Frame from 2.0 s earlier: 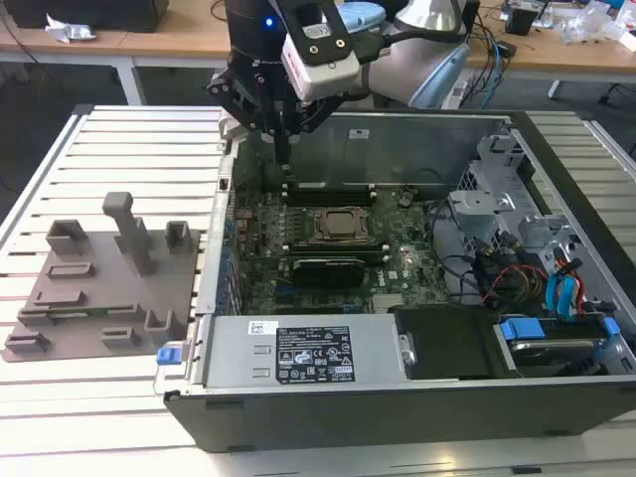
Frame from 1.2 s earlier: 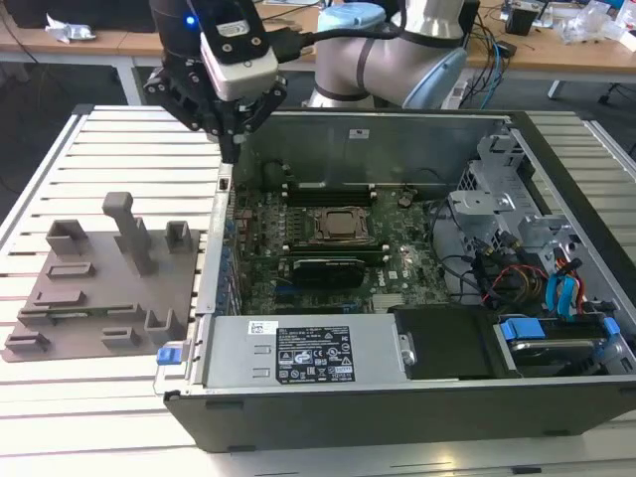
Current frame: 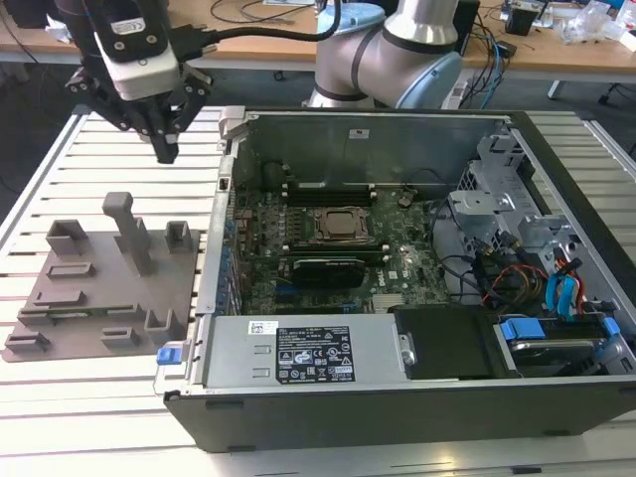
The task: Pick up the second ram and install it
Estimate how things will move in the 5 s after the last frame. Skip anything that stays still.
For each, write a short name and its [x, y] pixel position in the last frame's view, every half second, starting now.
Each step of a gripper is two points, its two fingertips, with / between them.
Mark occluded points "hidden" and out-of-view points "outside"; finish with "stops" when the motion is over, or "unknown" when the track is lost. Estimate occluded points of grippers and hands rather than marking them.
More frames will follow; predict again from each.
gripper: [165, 159]/[164, 159] [133, 159]/[133, 159] [108, 160]/[107, 160] [82, 165]/[82, 165] [57, 183]/[57, 183] [39, 201]/[39, 201] [32, 210]/[32, 210] stops

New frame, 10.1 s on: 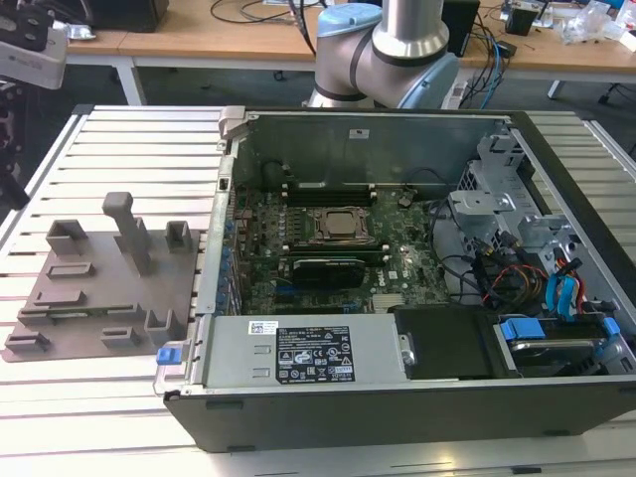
gripper: [20, 204]/[20, 204] [18, 208]/[18, 209] [19, 209]/[19, 209] [25, 200]/[12, 219] [28, 202]/[13, 222] [38, 216]/[25, 237] [45, 226]/[32, 247] [50, 233]/[37, 254] [54, 239]/[42, 259] [56, 242]/[44, 262] [59, 247]/[48, 267]

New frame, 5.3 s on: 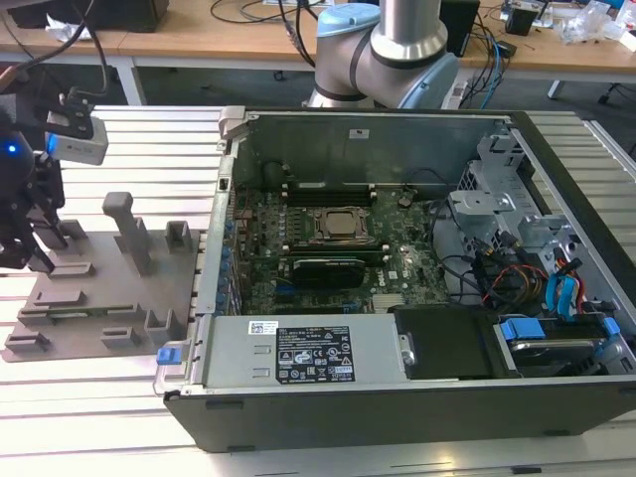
gripper: [60, 249]/[49, 268] [63, 252]/[51, 272] [66, 256]/[55, 276] [68, 260]/[57, 279] [70, 263]/[60, 282] [73, 267]/[63, 286] [77, 272]/[66, 291] [77, 278]/[67, 297] [79, 285]/[73, 304] [85, 293]/[79, 312] [85, 299]/[80, 317]

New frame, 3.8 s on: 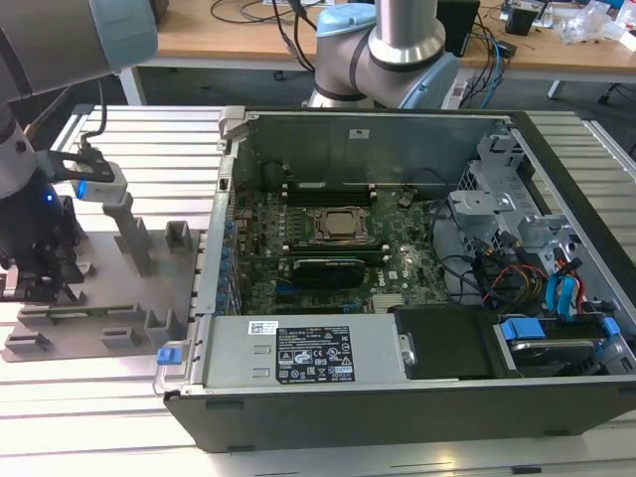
green RAM stick: [78, 313] [78, 313] [78, 313] [78, 313] [78, 313] [79, 309] [79, 312] [79, 313] [81, 312] [76, 305] [72, 298]
gripper: [77, 282]/[70, 301] [82, 291]/[76, 309] [84, 296]/[79, 314] [88, 303]/[83, 321] [89, 302]/[84, 319] [88, 307]/[87, 310] [86, 312]/[85, 314] [87, 310]/[86, 312] [90, 310]/[90, 313] [91, 310]/[90, 312] [82, 298]/[81, 301]

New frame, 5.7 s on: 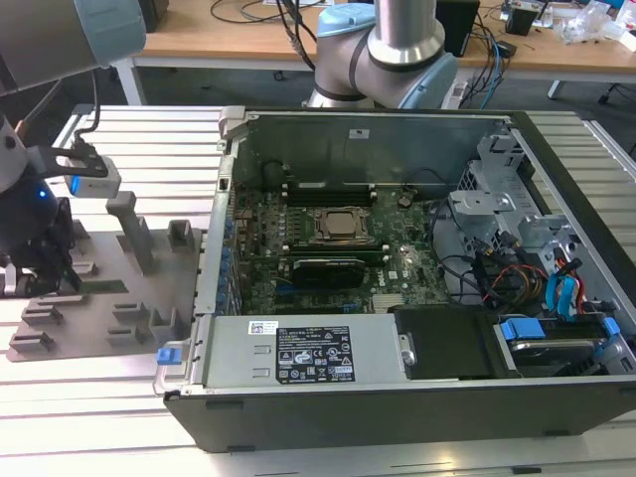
green RAM stick: [66, 288] [61, 282] [57, 275] [53, 270] [49, 265] [45, 259] [41, 253] [37, 247] [33, 242] [26, 231] [20, 222]
gripper: [73, 285]/[72, 288] [68, 280]/[68, 282] [63, 273]/[62, 275] [60, 268]/[59, 271] [56, 263]/[55, 265] [51, 256]/[50, 259] [47, 250]/[46, 253] [43, 245]/[42, 248] [37, 238]/[36, 240] [31, 229]/[30, 232] [21, 216]/[20, 219]

